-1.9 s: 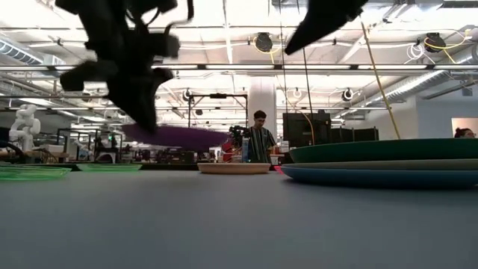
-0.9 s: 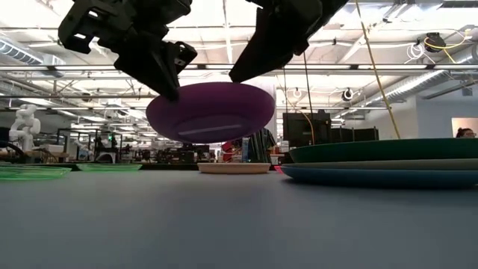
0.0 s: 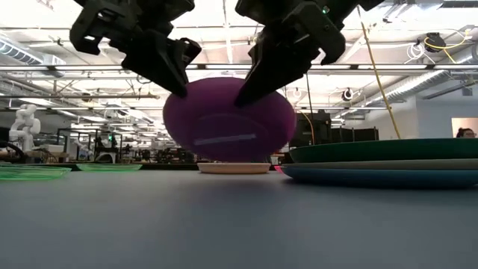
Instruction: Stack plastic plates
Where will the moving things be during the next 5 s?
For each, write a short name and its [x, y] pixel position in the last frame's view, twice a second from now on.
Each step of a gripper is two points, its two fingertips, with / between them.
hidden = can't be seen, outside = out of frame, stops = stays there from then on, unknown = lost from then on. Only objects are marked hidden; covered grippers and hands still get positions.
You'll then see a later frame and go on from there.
purple plate: [229, 120] [243, 114] [297, 123] [343, 132] [370, 142] stops
peach plate: [234, 168] [234, 168] [234, 168] [234, 168] [234, 168] [234, 168] [234, 168] [234, 168] [225, 168] [221, 151] [229, 125]
robot's left gripper: [189, 94]/[186, 94] [193, 92]/[181, 93] [193, 86]/[183, 87] [195, 89]/[186, 89] [195, 90]/[186, 91] [208, 95]/[202, 96] [227, 134]/[226, 137] [227, 165]/[226, 169] [224, 171]/[223, 173] [222, 155]/[222, 155] [222, 112]/[222, 112]
robot's right gripper: [241, 101]/[240, 101] [252, 99]/[252, 99] [295, 113]/[295, 112] [333, 125]/[333, 124] [338, 126]/[337, 125] [320, 99]/[319, 98] [313, 59]/[311, 60] [313, 58]/[311, 59] [311, 57]/[310, 58] [309, 56]/[308, 57] [286, 35]/[287, 37]

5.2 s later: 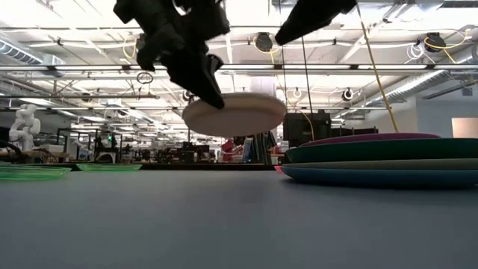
peach plate: [235, 115] [237, 111] [239, 111] [243, 109] [250, 103] [274, 106] [317, 110] [343, 112] hidden hidden hidden
robot's left gripper: [222, 106]/[222, 106] [223, 98]/[223, 98] [224, 98]/[223, 98] [223, 95]/[222, 95] [228, 90]/[226, 90] [234, 90]/[227, 92] [222, 75]/[215, 76] [206, 86]/[200, 87] [205, 88]/[199, 89] [199, 93]/[193, 93] [196, 94]/[191, 94]
robot's right gripper: [280, 37]/[282, 40] [257, 63]/[258, 67] [255, 90]/[256, 90] [254, 91]/[255, 91] [257, 90]/[257, 90] [275, 100]/[275, 100] [313, 107]/[313, 107] [342, 108]/[342, 108] [342, 109]/[342, 108] [336, 108]/[336, 106] [323, 105]/[323, 104]

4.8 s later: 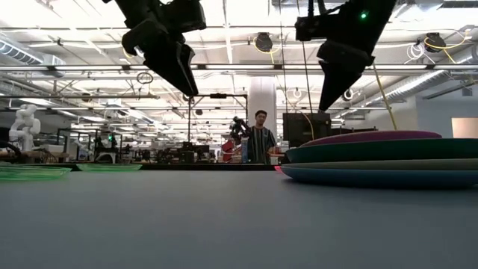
translucent green plate: [109, 167] [109, 167] [109, 167] [109, 167] [109, 167] [112, 166] [129, 160] [145, 155] [170, 142] [210, 108] [221, 88]
robot's left gripper: [196, 94]/[191, 94] [190, 98]/[184, 98] [184, 106]/[176, 106] [131, 142]/[129, 148] [123, 150]/[128, 152] [123, 158]/[128, 160] [128, 170]/[131, 172] [139, 167]/[139, 167] [169, 125]/[169, 125] [197, 78]/[197, 78] [195, 64]/[195, 64]
robot's right gripper: [324, 105]/[325, 103] [313, 110]/[314, 109] [303, 93]/[303, 93] [302, 69]/[302, 69] [300, 64]/[300, 64] [300, 64]/[300, 64] [303, 68]/[303, 68] [303, 69]/[303, 69] [303, 69]/[303, 69] [276, 59]/[277, 63] [260, 53]/[259, 59]

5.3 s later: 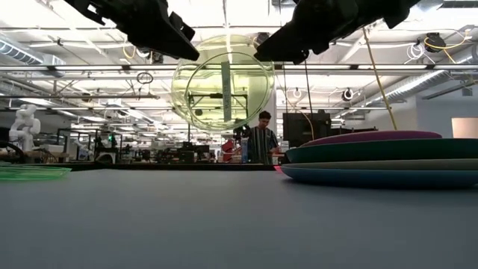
purple plate: [371, 140] [371, 140] [371, 140] [371, 140] [371, 140] [371, 140] [371, 140] [363, 141] [355, 142] [342, 142] [315, 144]
translucent green plate: [223, 83] [233, 83] [244, 82] [251, 82] hidden hidden hidden hidden hidden hidden hidden
dark green plate: [386, 151] [386, 151] [386, 151] [386, 151] [386, 151] [386, 151] [386, 151] [380, 152] [375, 152] [360, 153] [329, 155]
grey plate: [390, 166] [390, 166] [390, 166] [390, 166] [390, 166] [390, 166] [390, 166] [390, 166] [390, 166] [377, 166] [342, 166]
blue plate: [387, 177] [387, 177] [387, 177] [387, 177] [387, 177] [387, 177] [387, 177] [387, 177] [387, 177] [373, 177] [340, 175]
robot's left gripper: [196, 55]/[196, 55] [195, 53]/[195, 53] [200, 65]/[193, 64] [206, 78]/[202, 79] [205, 86]/[202, 87] [205, 86]/[202, 87] [203, 88]/[200, 89] [198, 93]/[194, 95] [197, 94]/[194, 95] [193, 98]/[190, 99] [193, 100]/[189, 101]
robot's right gripper: [261, 48]/[259, 54] [263, 44]/[261, 48] [264, 48]/[264, 49] [284, 52]/[284, 52] [331, 90]/[331, 90] [333, 91]/[335, 95] [340, 143]/[340, 143] [319, 156]/[319, 156] [300, 148]/[300, 148] [304, 160]/[304, 160] [254, 132]/[254, 132]

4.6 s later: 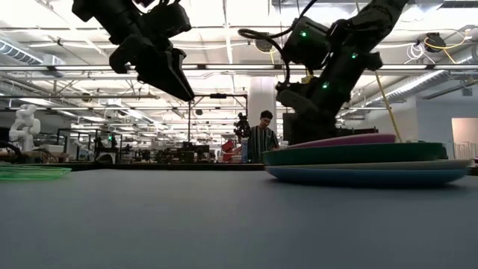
purple plate: [336, 143] [310, 144] [310, 144] [289, 148] [269, 149] [265, 149] stops
dark green plate: [353, 154] [323, 155] [323, 155] [284, 157] [260, 158] [256, 158] stops
grey plate: [370, 166] [335, 166] [335, 166] [284, 166] [263, 166] stops
blue plate: [367, 176] [333, 175] [333, 175] [283, 174] [263, 173] stops
robot's left gripper: [193, 98]/[190, 99] [190, 102]/[187, 104] [184, 107]/[180, 109] [186, 106]/[182, 108] [188, 104]/[185, 105] [201, 95]/[198, 97] [196, 105]/[194, 107] [187, 112]/[185, 114] stops
robot's right gripper: [293, 162]/[293, 162] [257, 124]/[257, 124] [366, 113]/[366, 113] [399, 163]/[399, 163] [355, 125]/[355, 125] [323, 121]/[328, 122] [308, 133]/[315, 134] [316, 153]/[322, 153] [317, 161]/[322, 160] [316, 164]/[319, 164] [317, 162]/[317, 162]

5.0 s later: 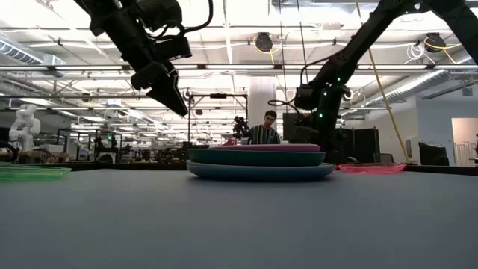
translucent pink plate: [308, 168] [297, 143] [276, 125] [261, 129] [253, 140] hidden hidden hidden hidden hidden hidden
robot's left gripper: [186, 113]/[185, 114] [186, 113]/[185, 114] [188, 111]/[187, 113] [187, 112]/[187, 113] [182, 113]/[180, 115] [152, 127]/[151, 127] [105, 133]/[104, 132] [77, 131]/[80, 128] [51, 148]/[53, 151] [49, 165]/[49, 171] [41, 181]/[42, 186]
robot's right gripper: [317, 162]/[317, 162] [313, 129]/[313, 129] [297, 101]/[297, 101] [272, 104]/[272, 104] [268, 125]/[270, 126] [266, 119]/[269, 120] [245, 90]/[247, 91] [252, 37]/[254, 40] [255, 42]/[257, 45] [258, 46]/[260, 49] [259, 48]/[261, 51]

